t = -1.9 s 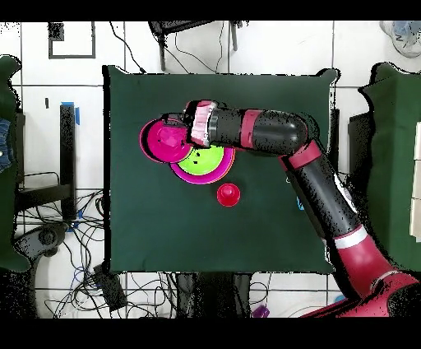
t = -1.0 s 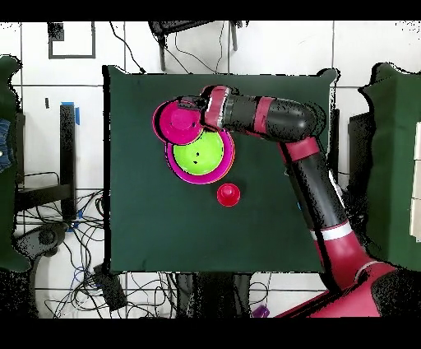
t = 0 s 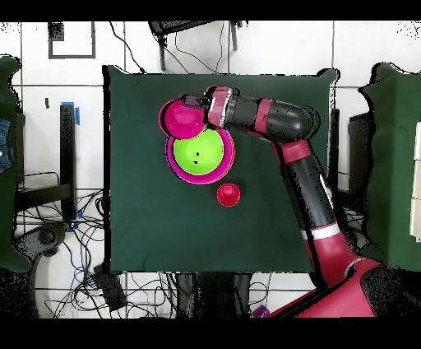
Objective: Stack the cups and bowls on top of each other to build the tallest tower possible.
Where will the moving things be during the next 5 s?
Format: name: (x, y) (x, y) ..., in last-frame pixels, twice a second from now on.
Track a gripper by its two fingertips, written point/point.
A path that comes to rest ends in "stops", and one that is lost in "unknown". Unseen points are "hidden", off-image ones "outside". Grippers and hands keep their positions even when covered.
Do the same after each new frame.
small pink bowl: (183, 119) (187, 121) (196, 127) (200, 134) (199, 145) stops
gripper: (185, 100)/(185, 100) (189, 102)/(189, 102) (198, 106)/(198, 106) (201, 118)/(202, 113) (199, 125)/(201, 112) (200, 124)/(203, 111) (214, 147)/(217, 131) (196, 162)/(204, 146) (135, 173)/(147, 160) (117, 201)/(127, 191) (154, 231)/(165, 225)

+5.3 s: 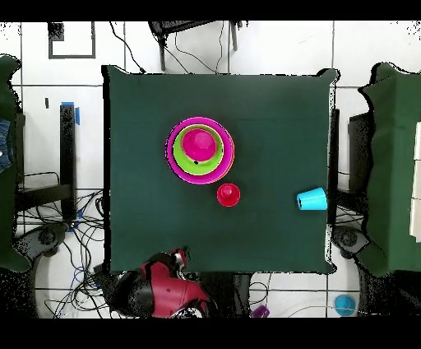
gripper: (169, 248)/(180, 243) (205, 260)/(217, 259) (226, 256)/(238, 255) (233, 248)/(245, 246) (231, 233)/(243, 229) (229, 222)/(240, 218) (226, 214)/(237, 210) (226, 210)/(236, 205) (226, 211)/(236, 206) (223, 224)/(235, 219) (236, 228)/(249, 225)

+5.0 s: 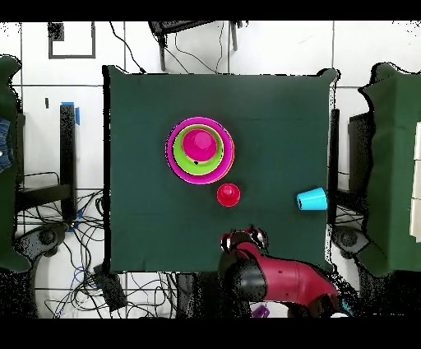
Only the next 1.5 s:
gripper: (237, 228)/(250, 226) (248, 230)/(261, 229) (242, 225)/(255, 222) (236, 232)/(249, 229)

